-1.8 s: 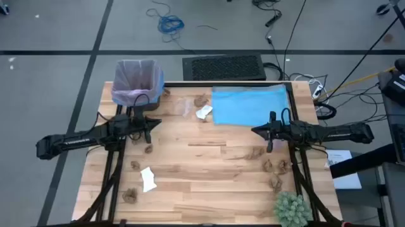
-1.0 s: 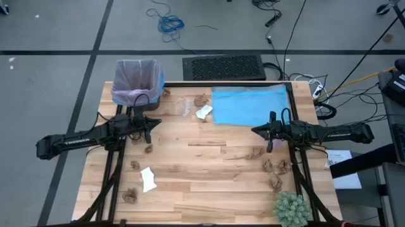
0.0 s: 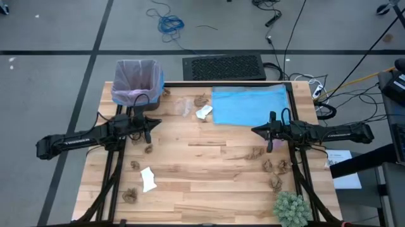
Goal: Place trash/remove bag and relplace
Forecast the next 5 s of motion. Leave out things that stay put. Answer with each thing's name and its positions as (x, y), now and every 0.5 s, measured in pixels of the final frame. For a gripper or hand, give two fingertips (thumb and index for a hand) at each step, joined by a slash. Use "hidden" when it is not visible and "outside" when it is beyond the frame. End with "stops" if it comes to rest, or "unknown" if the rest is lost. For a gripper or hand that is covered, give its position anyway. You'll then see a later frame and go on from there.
robot's left gripper: (163, 122)/(163, 122) (163, 122)/(163, 122) (163, 122)/(163, 122) (163, 122)/(163, 122) (163, 122)/(163, 122) (162, 118)/(162, 118) (163, 119)/(163, 119) (168, 132)/(168, 132) (154, 139)/(154, 139) (140, 142)/(141, 143) (139, 136)/(142, 141)

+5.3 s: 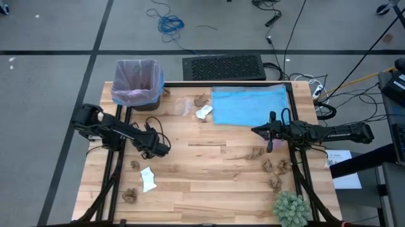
robot's left gripper: (136, 136)/(139, 141) (146, 136)/(146, 137) (156, 106)/(156, 106) (136, 73)/(136, 73) (142, 64)/(142, 64) (144, 70)/(145, 71) (140, 67)/(145, 71) (137, 66)/(143, 72) (131, 77)/(135, 80) (141, 72)/(145, 77) (169, 82)/(171, 89)

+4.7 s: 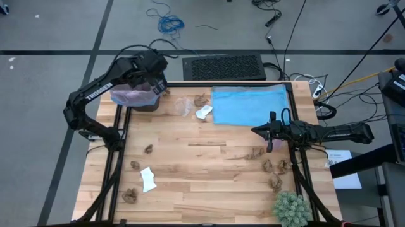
robot's left gripper: (154, 69)/(158, 75) (175, 87)/(177, 94) (169, 93)/(170, 100) (164, 90)/(166, 96) (164, 89)/(166, 95) (164, 90)/(166, 95) (165, 90)/(167, 94) (166, 91)/(166, 91) (165, 90)/(167, 94) (163, 92)/(164, 95) (171, 95)/(171, 95)

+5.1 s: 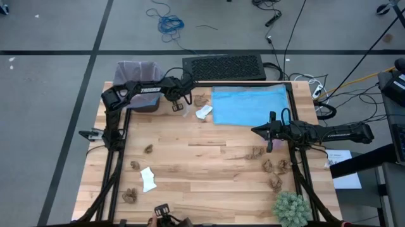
human hand: (159, 226)/(154, 214) outside outside outside outside outside outside outside (180, 226)/(175, 223) (181, 226)/(177, 220) (182, 226)/(178, 218)
robot's left gripper: (174, 95)/(174, 95) (182, 82)/(182, 82) (150, 70)/(150, 70) (143, 72)/(143, 72) (141, 73)/(144, 77) (147, 82)/(151, 87) (181, 95)/(181, 96) (194, 97)/(194, 97) (194, 99)/(196, 104) (197, 98)/(199, 104) (194, 96)/(194, 96)
robot's right gripper: (251, 129)/(251, 129) (251, 129)/(251, 129) (251, 129)/(251, 129) (251, 129)/(251, 129) (251, 129)/(251, 129) (251, 128)/(251, 128) (256, 121)/(256, 121) stops

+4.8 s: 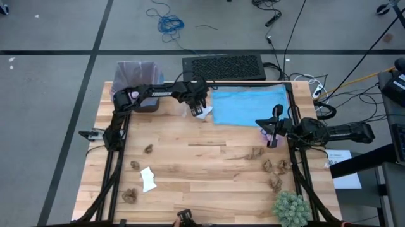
white paper scrap: (204, 112) (204, 112) (204, 112) (204, 112) (204, 112) hidden hidden hidden (202, 107) (187, 90) hidden
robot's left gripper: (195, 99)/(196, 103) (174, 85)/(174, 85) (140, 75)/(140, 75) (139, 76)/(144, 82) (173, 92)/(173, 93) (191, 113)/(191, 114) (199, 119)/(199, 119) (203, 115)/(202, 121) (201, 113)/(201, 115) (191, 103)/(191, 103) (147, 80)/(147, 80)

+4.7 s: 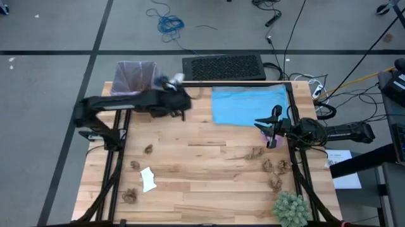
white paper scrap: (177, 79) hidden hidden hidden hidden (136, 90) (136, 90) hidden hidden hidden hidden
clear plastic wrapper: hidden hidden hidden (182, 108) (182, 108) hidden hidden (177, 81) hidden hidden hidden
robot's left gripper: (173, 89)/(173, 89) (142, 85)/(142, 85) (137, 84)/(140, 88) (165, 86)/(169, 93) (178, 107)/(181, 114) (182, 109)/(185, 116) (185, 109)/(185, 109) (178, 92)/(178, 92) (146, 73)/(146, 73) (139, 82)/(139, 82) (141, 80)/(142, 81)

